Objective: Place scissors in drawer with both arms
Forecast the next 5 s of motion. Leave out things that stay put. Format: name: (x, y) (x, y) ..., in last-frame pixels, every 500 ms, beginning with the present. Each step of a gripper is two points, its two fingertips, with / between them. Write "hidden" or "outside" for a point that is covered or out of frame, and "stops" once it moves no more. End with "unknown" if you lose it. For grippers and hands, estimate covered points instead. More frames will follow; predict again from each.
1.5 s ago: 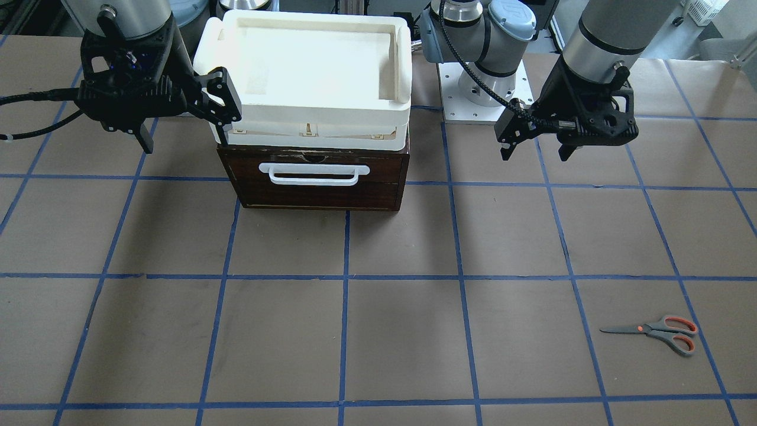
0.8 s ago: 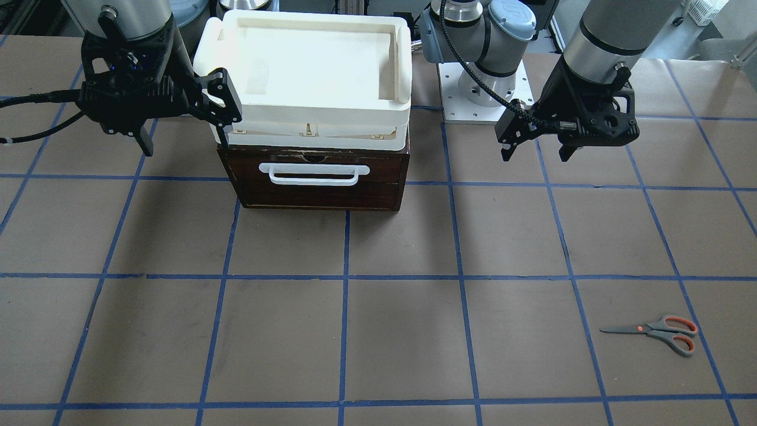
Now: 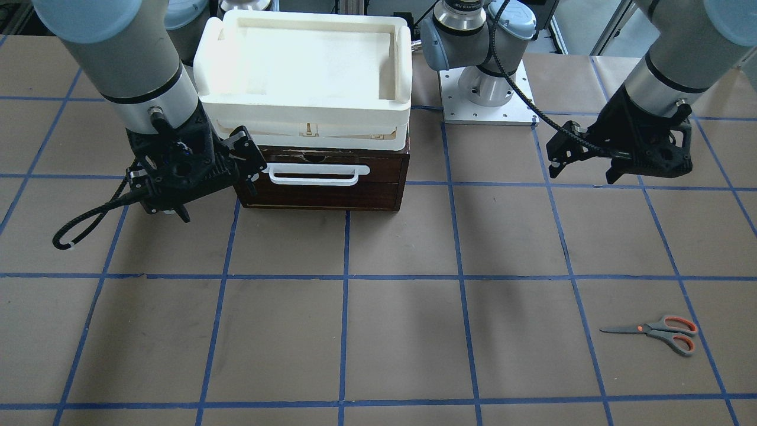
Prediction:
robot's left gripper: (602, 181)/(550, 176) (636, 211)/(583, 195) (647, 235)/(595, 212) (665, 268)/(622, 234) (676, 295)/(643, 255) (683, 322)/(655, 280) (676, 342)/(653, 299) (662, 348)/(642, 306) (661, 352)/(644, 311) (658, 351)/(643, 314) (655, 344)/(649, 329)
robot's right gripper: (252, 190)/(191, 214) (275, 194)/(224, 226) (288, 199)/(247, 238) (294, 191)/(275, 238) (316, 182)/(305, 228) (317, 171)/(310, 217) (314, 167)/(313, 212) (314, 169)/(313, 214) (314, 170)/(314, 215) (315, 176)/(314, 220) (315, 180)/(315, 224)

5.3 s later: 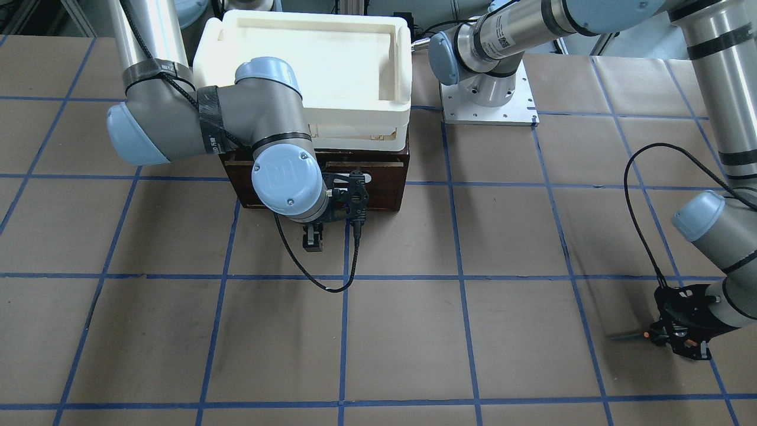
grey and orange scissors: (664, 336) (659, 331) (654, 326) (650, 321) (634, 312) (618, 304) (604, 299) (589, 295) (574, 290) (558, 285) (536, 280)
wooden drawer with white handle: (315, 163) (314, 170) (313, 176) (312, 183) (312, 193) (311, 201) (311, 206) (311, 212) stops
robot's left gripper: (656, 344)/(652, 329) (661, 343)/(655, 328) (653, 332)/(648, 317) (645, 329)/(640, 313) (628, 322)/(622, 306) (612, 312)/(607, 295) (597, 307)/(592, 290) (585, 304)/(580, 287) (578, 300)/(573, 283) (562, 297)/(557, 280) (537, 289)/(532, 272)
robot's right gripper: (316, 186)/(316, 230) (313, 199)/(315, 243) (310, 212)/(312, 257) (312, 227)/(314, 272) (311, 243)/(313, 289) (307, 262)/(309, 309) (310, 274)/(311, 322) (311, 276)/(312, 325) (314, 273)/(313, 322) (313, 256)/(300, 307) (287, 196)/(251, 244)

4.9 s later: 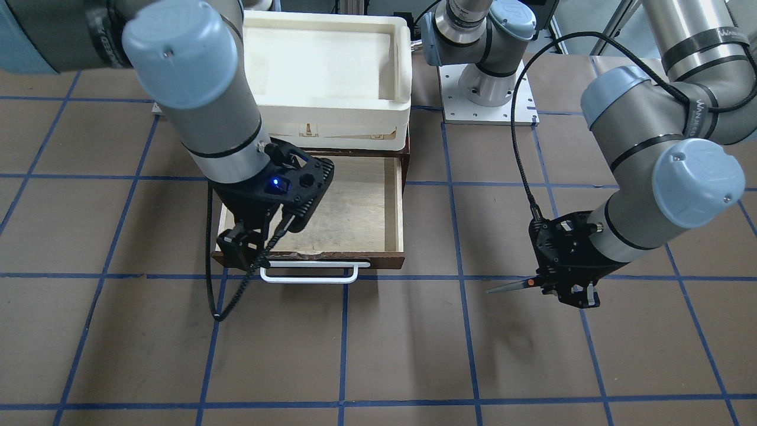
grey and orange scissors: (545, 282) (506, 276) (441, 250) (383, 225) (363, 214) (347, 206) (341, 204) (342, 210) (343, 215) stops
robot's left gripper: (544, 291)/(539, 273) (503, 281)/(498, 264) (433, 258)/(431, 241) (375, 230)/(376, 214) (354, 217)/(356, 202) (340, 210)/(341, 195) (335, 207)/(335, 191) (339, 212)/(338, 182) (380, 221)/(360, 189) (479, 226)/(431, 198) (549, 216)/(492, 204)
robot's right gripper: (294, 211)/(264, 261) (258, 168)/(207, 206) (259, 166)/(198, 192) (265, 169)/(202, 186) (264, 168)/(200, 179) (250, 162)/(183, 172) (231, 155)/(165, 162) (218, 153)/(151, 157) stops

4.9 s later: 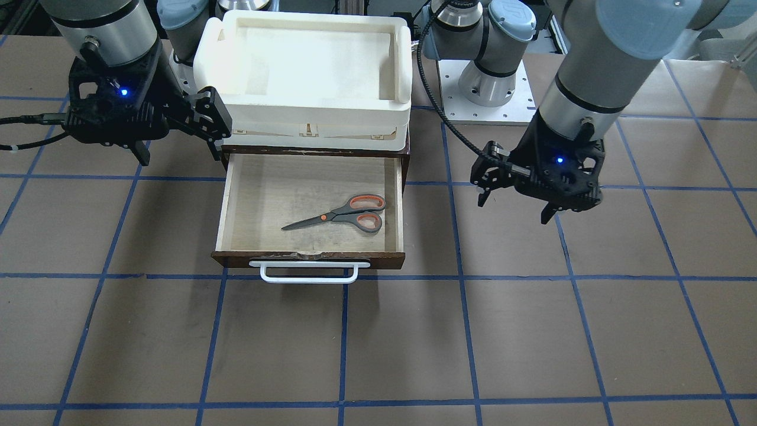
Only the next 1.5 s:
robot's left gripper: (536, 219)/(479, 203) (562, 200)/(507, 197) (556, 183)/(502, 184) (558, 175)/(504, 176)

